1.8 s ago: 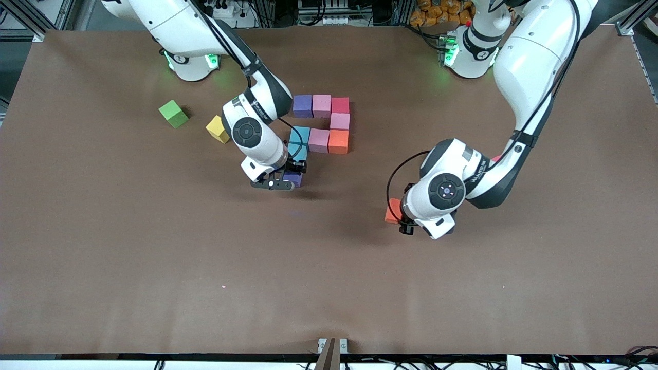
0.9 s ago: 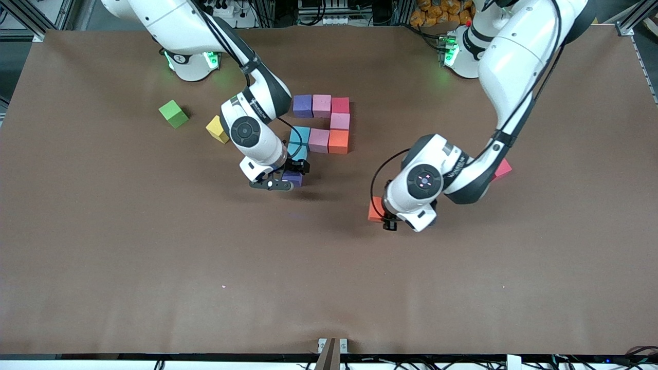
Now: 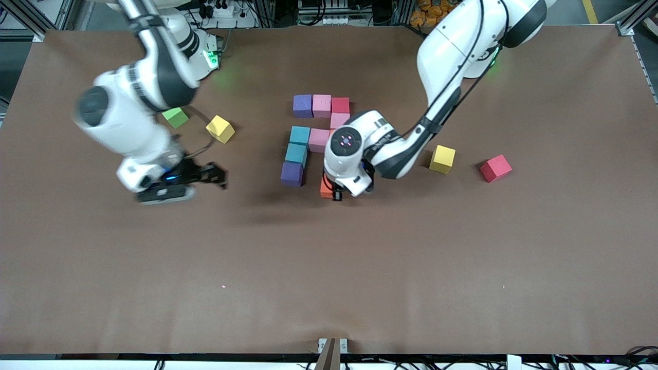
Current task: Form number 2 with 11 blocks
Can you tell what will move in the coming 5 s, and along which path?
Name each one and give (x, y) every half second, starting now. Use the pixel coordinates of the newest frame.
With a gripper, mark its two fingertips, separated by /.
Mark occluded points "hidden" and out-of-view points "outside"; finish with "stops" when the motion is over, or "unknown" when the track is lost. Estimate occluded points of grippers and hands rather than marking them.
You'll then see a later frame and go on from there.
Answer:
orange block: (330, 187) (321, 185) (313, 184) (311, 182) (311, 181) (311, 179) stops
robot's left gripper: (336, 196)/(336, 180) (324, 193)/(324, 177) (316, 192)/(316, 176) (315, 191)/(315, 176) (316, 189)/(316, 174) (316, 188)/(316, 172) (314, 185)/(314, 170) (317, 189)/(317, 165) (321, 190)/(321, 164) (371, 203)/(373, 176) (429, 200)/(438, 173)
robot's right gripper: (195, 190)/(225, 186) (101, 194)/(138, 187) (27, 175)/(68, 169) (22, 159)/(65, 152) (24, 154)/(67, 147) (18, 156)/(62, 150) (13, 162)/(59, 156) (13, 163)/(59, 157) (12, 167)/(58, 161) (10, 167)/(57, 161) (3, 166)/(49, 160)

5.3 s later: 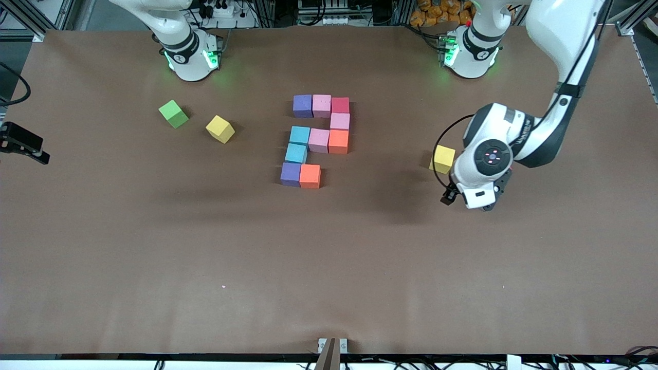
pinkish red block: hidden hidden (496, 169) (496, 169) (496, 169) (496, 169) (496, 169) (485, 173) (454, 185) (423, 194) (389, 191)
robot's left gripper: (447, 196)/(460, 171) (458, 184)/(478, 164) (488, 180)/(510, 163) (488, 183)/(509, 168) (494, 181)/(516, 167) (489, 180)/(510, 167) (489, 178)/(506, 167) (490, 185)/(503, 175) (465, 197)/(477, 184) (417, 207)/(427, 192) (378, 201)/(386, 185)

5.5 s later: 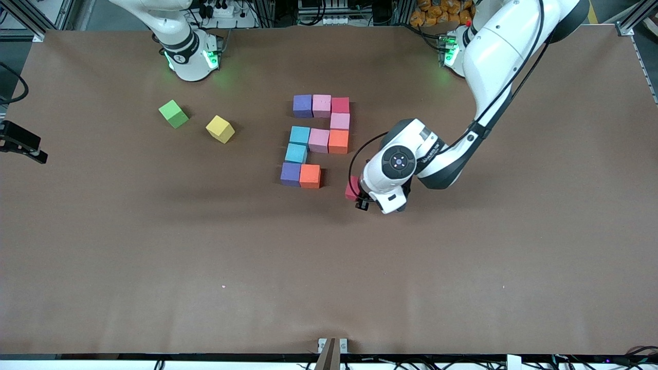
pinkish red block: (357, 189) (335, 187) (331, 186) (332, 185) (332, 181) stops
robot's left gripper: (359, 201)/(363, 183) (339, 198)/(339, 181) (335, 197)/(335, 180) (336, 195)/(336, 178) (335, 191)/(336, 175) (334, 189)/(335, 173) (334, 191)/(336, 168) (334, 192)/(336, 167) (369, 214)/(372, 185) (428, 236)/(431, 204) (482, 238)/(488, 205)
robot's right gripper: outside/(44, 160) (1, 165)/(48, 160) (17, 167)/(65, 160) (15, 171)/(64, 164) (7, 171)/(55, 164) (3, 170)/(51, 164) (0, 169)/(49, 164) outside/(44, 164) (2, 169)/(48, 163) outside/(46, 163) (13, 168)/(64, 161)

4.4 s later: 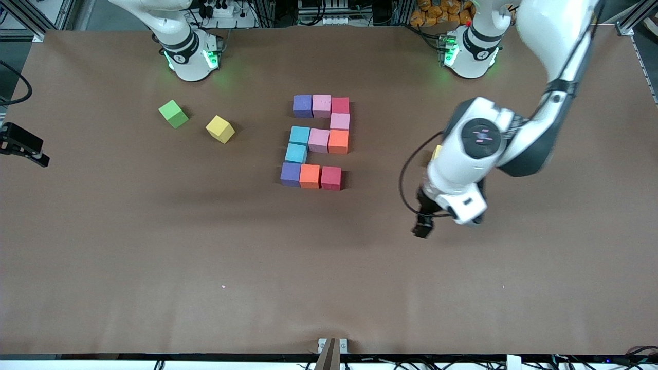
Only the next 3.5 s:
robot's left gripper: (415, 231)/(419, 200) (473, 243)/(476, 210) (508, 210)/(522, 179) (553, 164)/(582, 142) (572, 137)/(613, 126) (568, 127)/(612, 120) (577, 129)/(621, 123) (563, 130)/(607, 127)
robot's right gripper: outside/(46, 163) (13, 169)/(65, 161) (24, 160)/(71, 152) (20, 158)/(66, 151) (11, 153)/(56, 150) (10, 151)/(55, 151) (10, 150)/(55, 151) (17, 151)/(60, 152)

